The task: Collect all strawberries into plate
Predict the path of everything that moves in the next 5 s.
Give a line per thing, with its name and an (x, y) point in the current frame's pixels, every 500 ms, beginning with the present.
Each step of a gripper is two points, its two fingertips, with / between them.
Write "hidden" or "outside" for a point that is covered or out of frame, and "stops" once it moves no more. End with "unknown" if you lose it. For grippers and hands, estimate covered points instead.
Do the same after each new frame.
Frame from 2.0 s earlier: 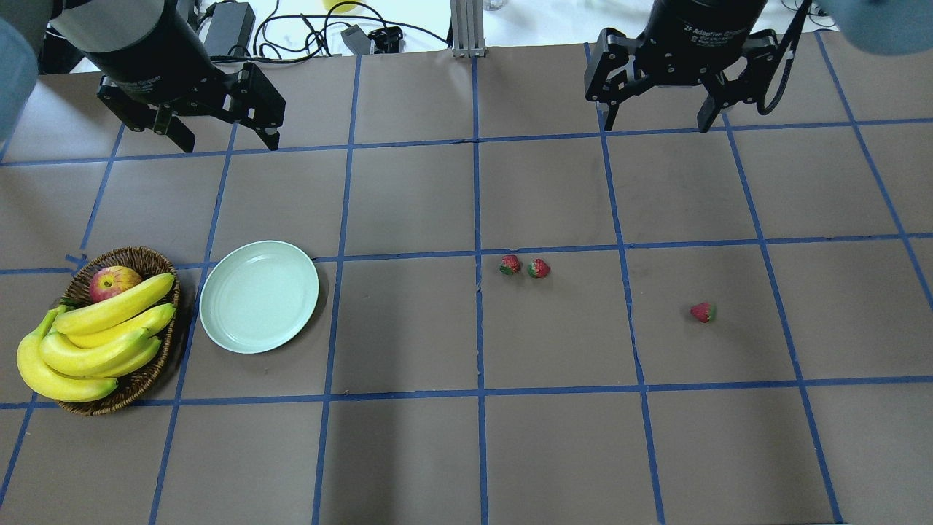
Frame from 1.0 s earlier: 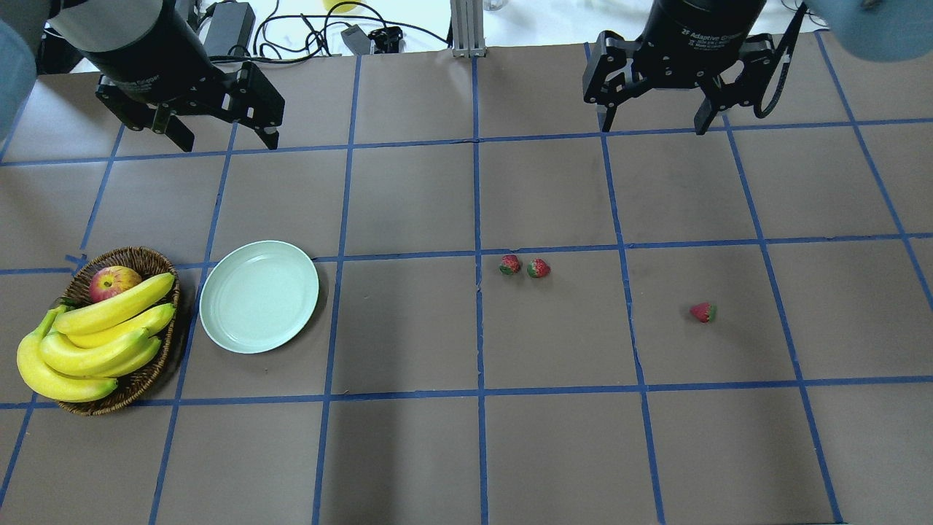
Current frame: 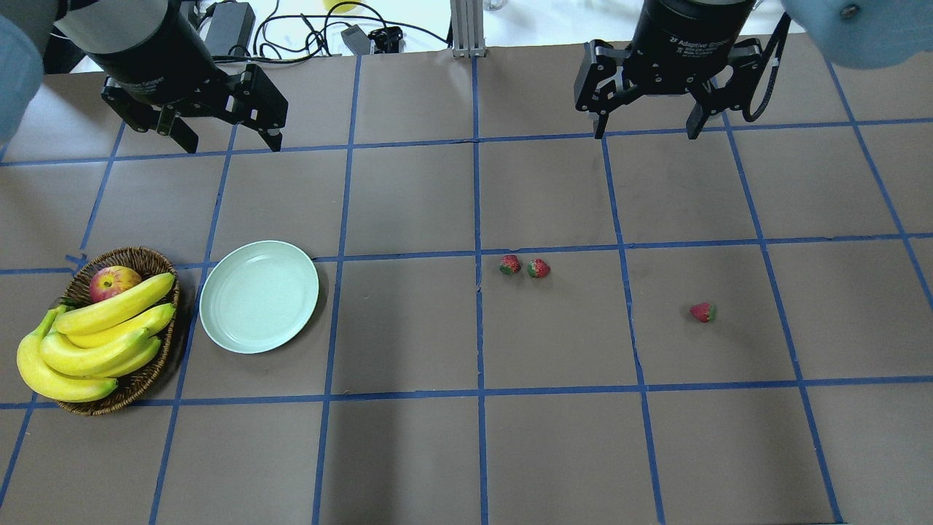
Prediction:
robot's left gripper: (199, 148)/(276, 145) (199, 145)/(276, 143) (200, 144)/(277, 142) (214, 150)/(288, 148) (224, 149)/(297, 147) stops
robot's right gripper: (600, 132)/(685, 134) (597, 131)/(682, 132) (596, 131)/(681, 131) (597, 131)/(682, 132) (596, 132)/(680, 134) (589, 131)/(671, 133) (573, 151)/(649, 154) (515, 188)/(577, 189) (477, 237)/(528, 235) (478, 266)/(524, 263) (488, 274)/(511, 274)

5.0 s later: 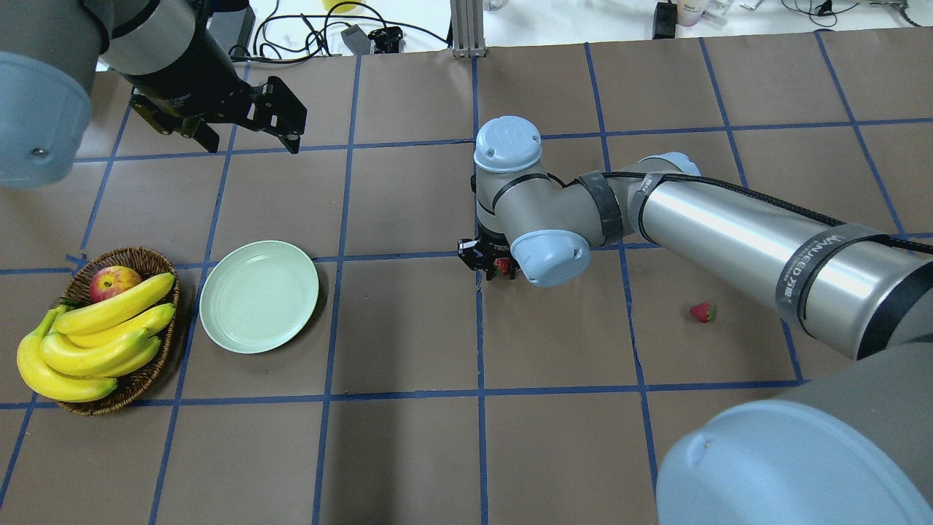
red strawberry: (504, 265) (475, 262) (418, 300) (422, 303) (426, 306) (427, 306) (427, 306) (426, 303) (423, 296) (421, 289) (380, 258)
robot's left gripper: (221, 147)/(294, 146) (220, 147)/(294, 147) (218, 147)/(292, 146) (216, 146)/(290, 146) (232, 152)/(304, 152) (316, 198)/(377, 199) (369, 256)/(423, 256) (389, 299)/(440, 300) (404, 308)/(441, 309) (415, 303)/(434, 303) (373, 259)/(392, 260)
robot's right gripper: (488, 274)/(511, 274) (458, 270)/(477, 271) (404, 308)/(429, 309) (401, 287)/(455, 289) (489, 228)/(546, 231) (525, 223)/(584, 226) (526, 240)/(581, 241) (526, 261)/(575, 262) (524, 268)/(568, 269) (535, 272)/(554, 273) (530, 261)/(549, 262)

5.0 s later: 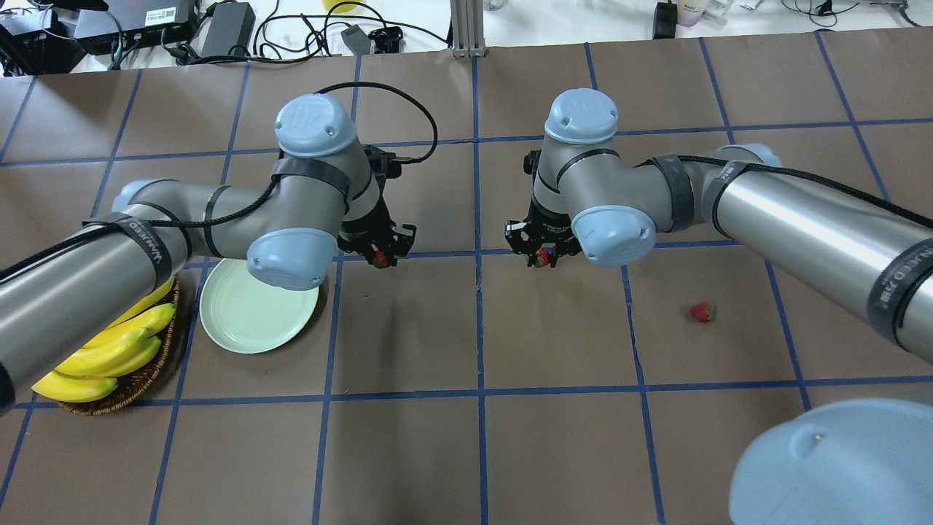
red strawberry: (380, 258) (326, 268) (271, 277) (263, 301) (274, 331) (274, 328) (274, 328) hidden (274, 328) stops
red strawberry: (542, 257) (490, 269) (438, 282) (403, 296) (375, 309) (375, 309) (375, 309) (375, 309) (378, 308) (343, 278) (278, 262)
red strawberry: (703, 312) (703, 312) (703, 312) (703, 312) (703, 312) (703, 312) (703, 312) (704, 310) (710, 295) hidden (709, 290)
robot's left gripper: (373, 259)/(392, 260) (290, 249)/(309, 251) (254, 277)/(273, 279) (242, 280)/(273, 284) (246, 274)/(287, 277) (315, 276)/(358, 276) (358, 296)/(401, 295) (362, 308)/(400, 308) (373, 304)/(390, 304) (338, 265)/(355, 265) (272, 261)/(290, 262)
robot's right gripper: (530, 261)/(549, 262) (476, 252)/(496, 255) (413, 286)/(434, 288) (401, 271)/(447, 276) (488, 220)/(547, 222) (607, 235)/(667, 229) (691, 291)/(745, 285) (685, 322)/(732, 318) (704, 323)/(714, 322) (681, 303)/(681, 303) (598, 269)/(598, 269)

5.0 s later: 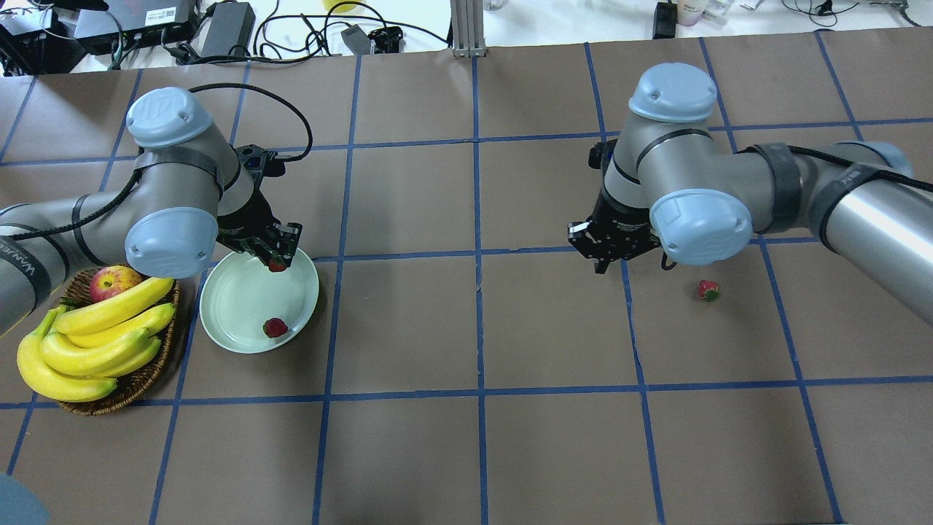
red strawberry: (278, 262) (265, 270) (265, 285) (260, 301) stops
red strawberry: (709, 290) (709, 291) (711, 291) (719, 293) hidden hidden hidden (715, 273) (703, 265) (576, 257) (442, 277)
robot's left gripper: (272, 261)/(290, 262) (257, 264)/(274, 265) (233, 266)/(267, 269) (226, 265)/(272, 269) (226, 265)/(272, 269) (226, 265)/(272, 268) (225, 263)/(270, 267) (224, 263)/(270, 266) (223, 261)/(269, 265) (209, 253)/(256, 256) (184, 253)/(231, 256)
robot's right gripper: (598, 269)/(598, 269) (574, 265)/(576, 265) (673, 289)/(703, 283) (694, 305)/(736, 298) (707, 301)/(723, 299) (715, 295)/(715, 295) (701, 286)/(728, 283) (700, 279)/(721, 276) (684, 269)/(704, 267) (559, 257)/(580, 258) (432, 279)/(453, 283)

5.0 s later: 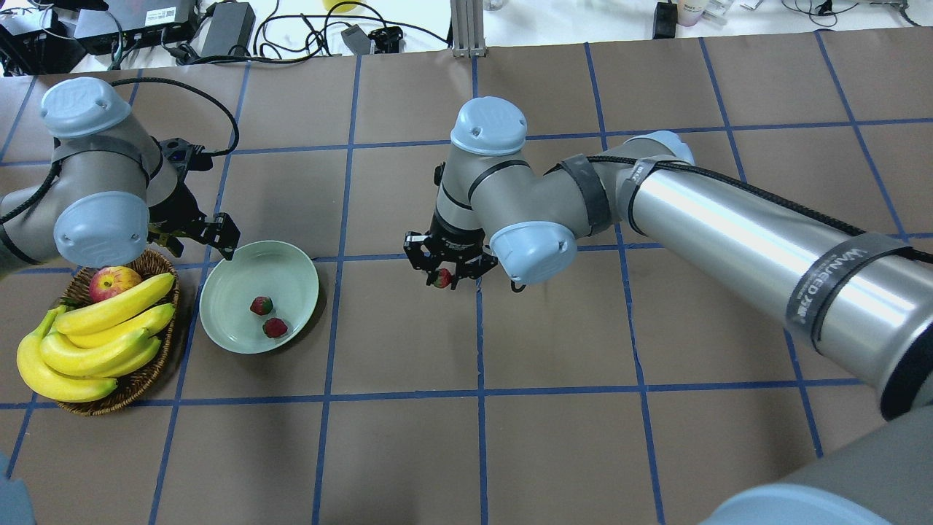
red strawberry: (442, 277) (437, 289) (433, 298) (433, 298) (433, 298) (434, 298) (434, 298) (415, 289) (369, 269) (323, 254) (274, 265)
robot's left gripper: (184, 253)/(231, 256) (185, 255)/(231, 258) (197, 249)/(243, 252) (285, 240)/(328, 243) (385, 266)/(429, 263) (416, 286)/(460, 282) (418, 299)/(458, 298) (427, 302)/(447, 301) (394, 283)/(414, 284) (314, 253)/(334, 255) (267, 267)/(287, 269)
robot's right gripper: (432, 279)/(453, 283) (411, 298)/(437, 301) (432, 256)/(491, 259) (524, 206)/(595, 203) (596, 144)/(675, 138) (606, 129)/(686, 120) (605, 120)/(684, 111) stops

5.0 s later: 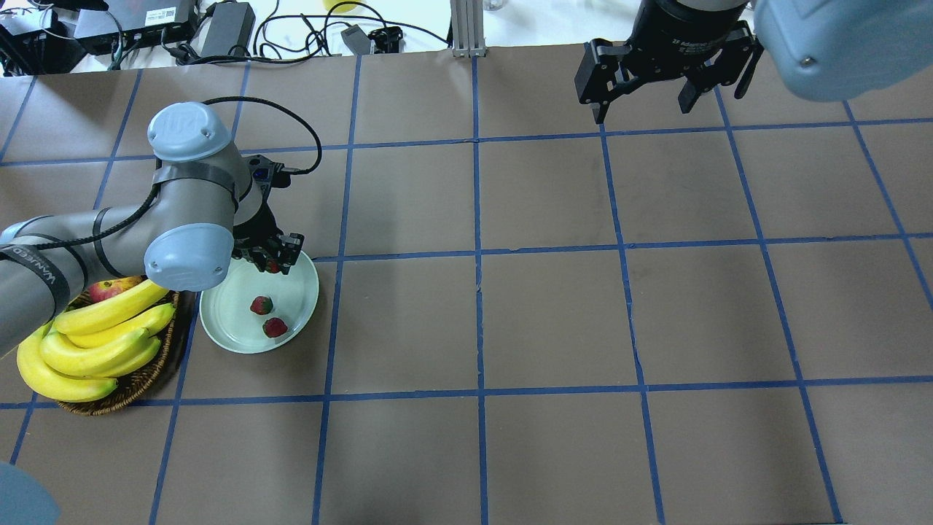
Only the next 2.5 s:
robot's left gripper: (267, 267)/(287, 269) (245, 258)/(290, 261) (204, 186)/(267, 192) (206, 143)/(283, 155) (207, 139)/(285, 150) (192, 137)/(271, 146)

